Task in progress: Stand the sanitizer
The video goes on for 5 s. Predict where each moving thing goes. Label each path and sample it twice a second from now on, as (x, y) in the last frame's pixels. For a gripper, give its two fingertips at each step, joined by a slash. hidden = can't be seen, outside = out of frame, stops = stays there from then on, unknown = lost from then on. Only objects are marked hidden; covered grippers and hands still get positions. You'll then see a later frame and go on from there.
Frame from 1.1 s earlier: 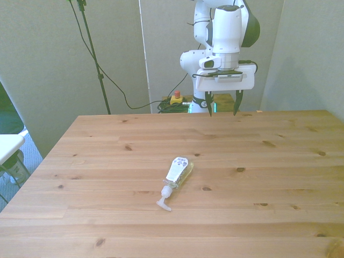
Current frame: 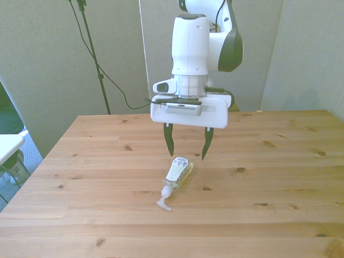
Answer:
clear sanitizer pump bottle: (176, 180) (176, 180) (176, 180) (176, 180) (175, 180) (172, 179) (182, 169) (191, 159) (193, 166) (191, 171) (192, 172)
robot gripper: (172, 156)/(203, 161) (153, 181)/(183, 190) (148, 195)/(176, 206) (150, 197)/(175, 207) (154, 199)/(168, 205) (157, 200)/(164, 204) (168, 173)/(175, 177) (178, 147)/(187, 151) (183, 149)/(190, 154) (182, 155)/(189, 160) (182, 155)/(190, 161)

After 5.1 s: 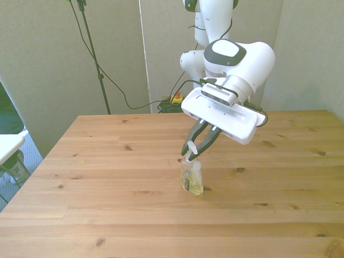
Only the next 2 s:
robot gripper: (182, 155)/(190, 161) (182, 157)/(200, 166) (183, 158)/(209, 171) (190, 157)/(220, 168) (208, 138)/(236, 143)

